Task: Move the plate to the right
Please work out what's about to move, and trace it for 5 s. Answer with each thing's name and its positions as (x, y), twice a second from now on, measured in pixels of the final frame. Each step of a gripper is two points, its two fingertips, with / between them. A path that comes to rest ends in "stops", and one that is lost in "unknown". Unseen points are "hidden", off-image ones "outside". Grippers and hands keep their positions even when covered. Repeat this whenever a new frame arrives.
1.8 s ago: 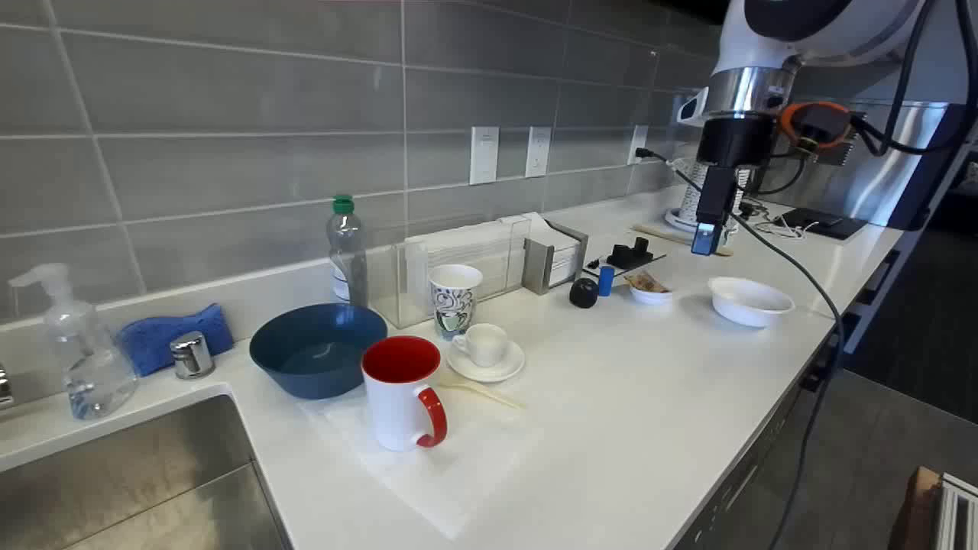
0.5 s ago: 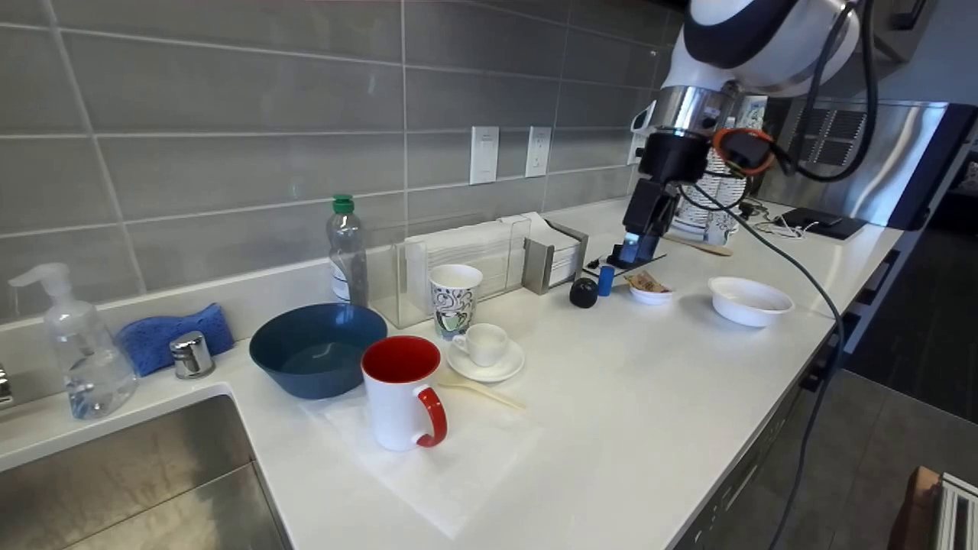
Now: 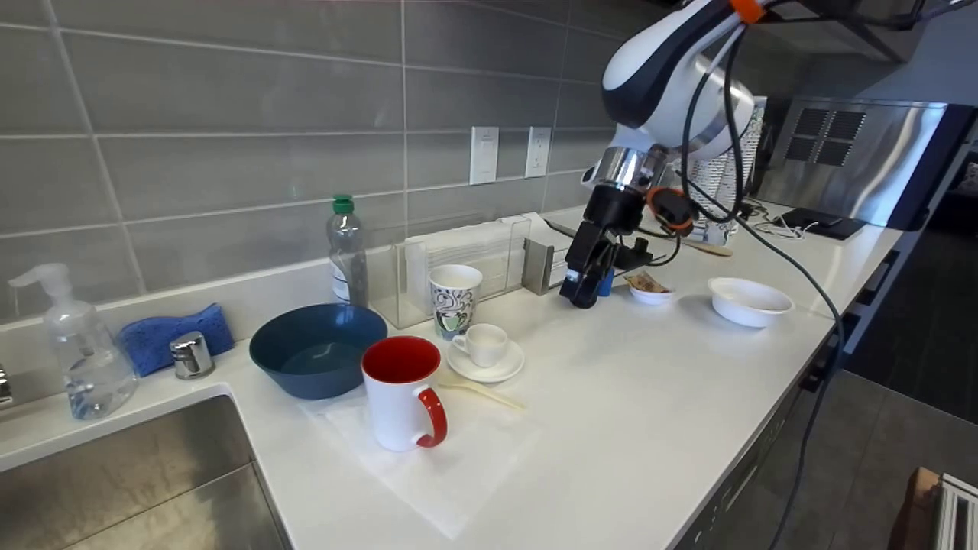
gripper: (587, 300)/(570, 298) (556, 322)/(539, 317) (542, 332)/(525, 328) (540, 336)/(522, 330) (533, 339)/(517, 332) (519, 345)/(507, 341) (506, 349)/(498, 346) (498, 353)/(492, 351) (493, 352)/(491, 351) (496, 351)/(495, 350) (511, 350)/(509, 349)

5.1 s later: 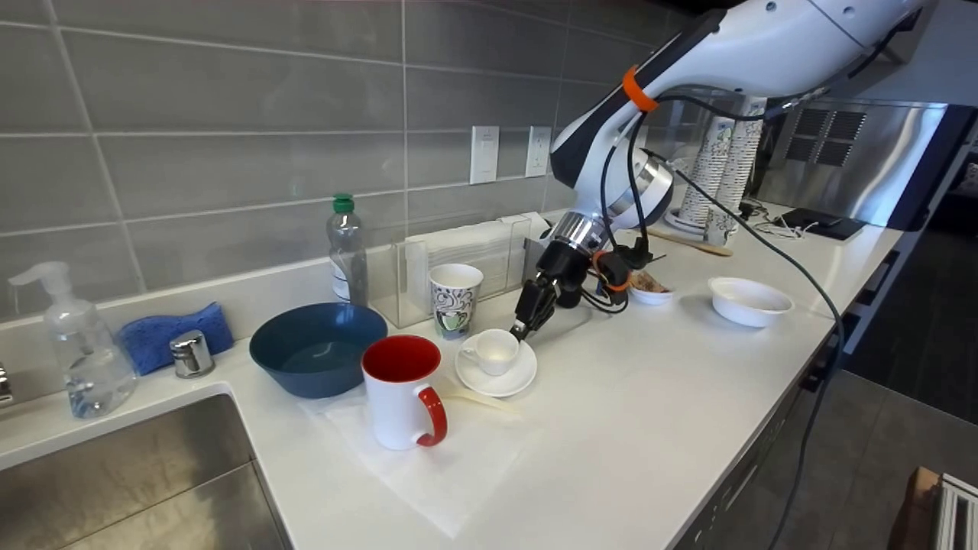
white saucer: (497, 364) (512, 351) (535, 316) (554, 305) (567, 300) (571, 302) (572, 306) (573, 310) stops
small white teacup: (495, 351) (513, 338) (536, 302) (555, 292) (568, 289) (572, 292) (572, 296) stops
gripper: (514, 349)/(513, 348) (532, 340)/(531, 338) (558, 318)/(557, 314) (581, 312)/(580, 308) (596, 310)/(594, 306) (599, 314)/(597, 310) (600, 314)/(597, 311) (602, 320)/(599, 316) (604, 322)/(601, 319) (603, 323)/(600, 319) (605, 327)/(594, 312)

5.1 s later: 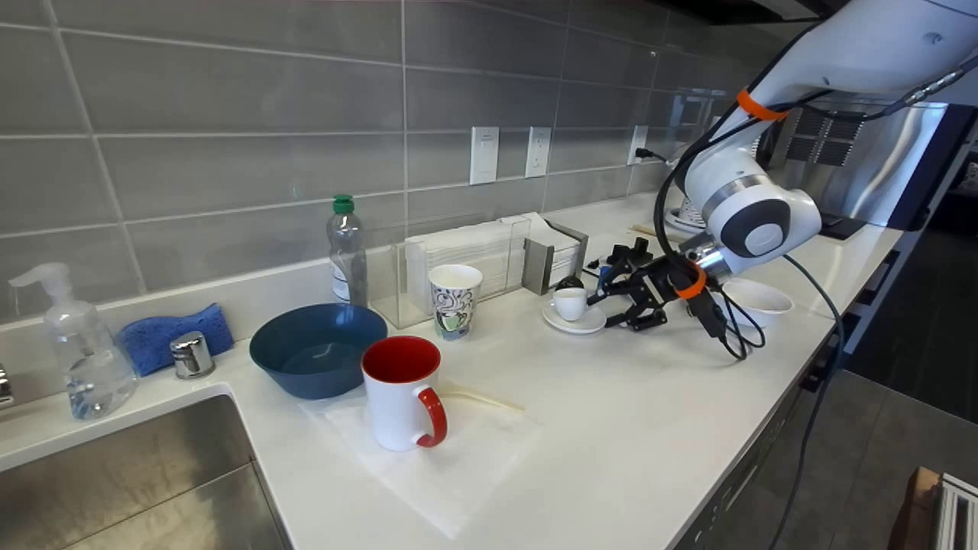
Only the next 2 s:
gripper: (606, 327)/(590, 307) (625, 330)/(597, 297) (639, 335)/(609, 301) (680, 342)/(645, 311) (675, 287)/(635, 268)

